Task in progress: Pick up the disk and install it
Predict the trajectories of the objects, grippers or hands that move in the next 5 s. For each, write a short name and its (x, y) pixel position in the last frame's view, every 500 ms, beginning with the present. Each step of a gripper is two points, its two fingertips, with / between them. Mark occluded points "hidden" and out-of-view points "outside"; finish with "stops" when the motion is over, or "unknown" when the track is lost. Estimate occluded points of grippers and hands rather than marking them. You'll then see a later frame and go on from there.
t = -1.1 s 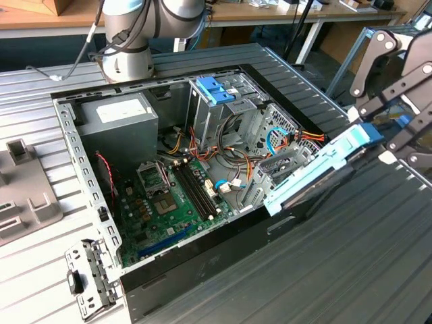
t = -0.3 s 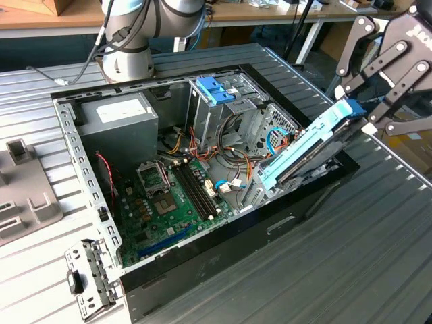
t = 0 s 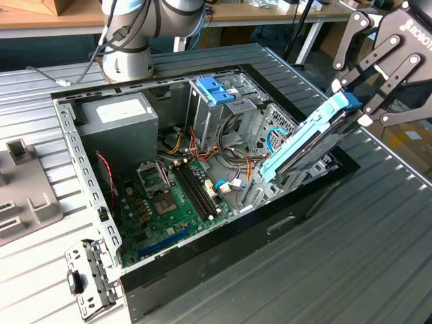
hard disk in blue caddy: (311, 140) (314, 135) (316, 133) (318, 132) (321, 131) (324, 131) (327, 130) (329, 129) (331, 128) stops
gripper: (329, 109)/(343, 126) (331, 103)/(344, 119) (334, 100)/(347, 116) (336, 100)/(349, 115) (339, 99)/(352, 115) (342, 98)/(355, 113) (345, 97)/(358, 112) (348, 96)/(360, 111) (350, 96)/(362, 111) stops

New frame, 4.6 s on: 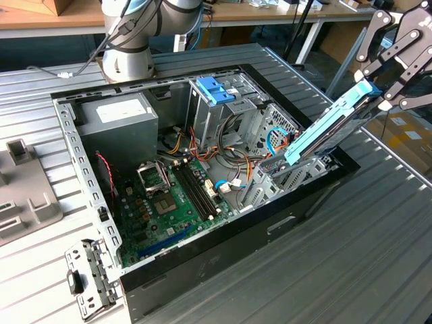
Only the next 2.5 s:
hard disk in blue caddy: (332, 128) (333, 126) (335, 125) (339, 125) (342, 125) (346, 124)
gripper: (350, 96)/(363, 111) (352, 94)/(365, 109) (352, 93)/(365, 108) (357, 93)/(370, 108) (363, 93)/(376, 107) (364, 92)/(377, 107)

